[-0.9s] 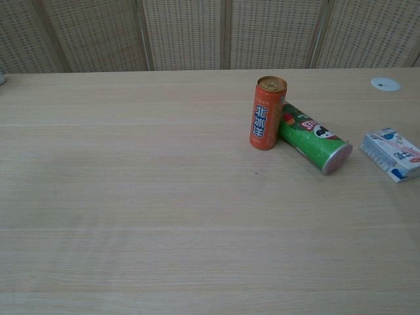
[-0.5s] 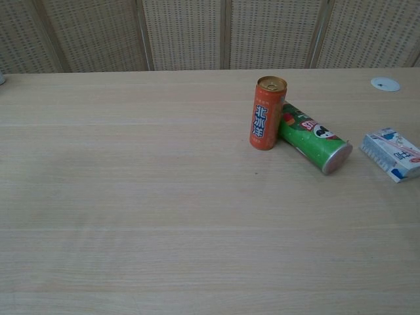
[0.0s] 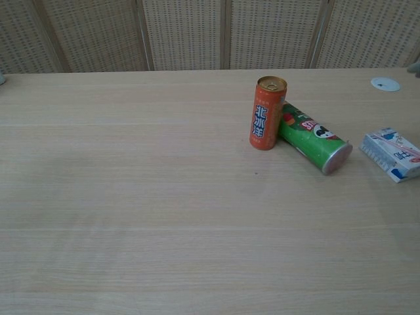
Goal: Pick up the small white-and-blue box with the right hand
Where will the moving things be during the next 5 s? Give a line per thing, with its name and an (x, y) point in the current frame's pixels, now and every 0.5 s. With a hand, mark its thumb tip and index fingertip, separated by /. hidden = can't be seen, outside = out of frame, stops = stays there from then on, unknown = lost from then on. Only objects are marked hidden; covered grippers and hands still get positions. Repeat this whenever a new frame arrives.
white-and-blue milk carton: (393, 154) (393, 154) (393, 154) (393, 154) (394, 154) (394, 153) (396, 154) (395, 155) (400, 134) (409, 61) (408, 1)
right robot hand: (419, 131)/(407, 70) (395, 161)/(378, 102) (389, 166)/(376, 112) (389, 167)/(378, 118) (388, 167)/(379, 120) (387, 164)/(381, 117) (386, 164)/(382, 121) (384, 165)/(381, 127) (391, 144)/(386, 107) (403, 72)/(395, 43) (402, 10)/(392, 0)

